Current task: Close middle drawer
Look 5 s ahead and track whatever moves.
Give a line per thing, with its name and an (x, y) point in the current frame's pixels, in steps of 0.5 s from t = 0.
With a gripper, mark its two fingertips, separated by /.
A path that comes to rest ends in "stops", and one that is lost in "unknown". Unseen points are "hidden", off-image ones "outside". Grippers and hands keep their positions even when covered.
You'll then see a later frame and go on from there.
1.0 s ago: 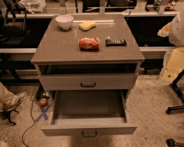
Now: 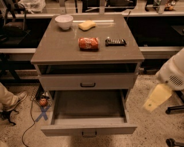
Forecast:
gray drawer with black handle: (89, 115) (89, 115) (89, 115) (89, 115) (89, 115) (89, 115) (89, 115) (89, 108) (89, 108) (89, 106) (89, 99)
robot gripper with yellow fingers: (148, 111)/(144, 107) (135, 123)/(131, 118) (132, 125)/(129, 120) (123, 132)/(121, 127) (119, 140)/(117, 136) (120, 141)/(118, 137) (118, 142)/(116, 138) (116, 136)/(115, 132) (116, 134)/(114, 129) (116, 124)/(115, 120) (114, 115)/(114, 112)

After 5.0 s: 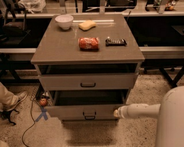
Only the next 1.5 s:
gray drawer with black handle: (89, 99) (89, 97) (89, 94) (89, 92)
robot gripper with yellow fingers: (114, 115)/(114, 112) (112, 112)/(112, 108) (110, 108)/(110, 105) (109, 105)/(109, 102)

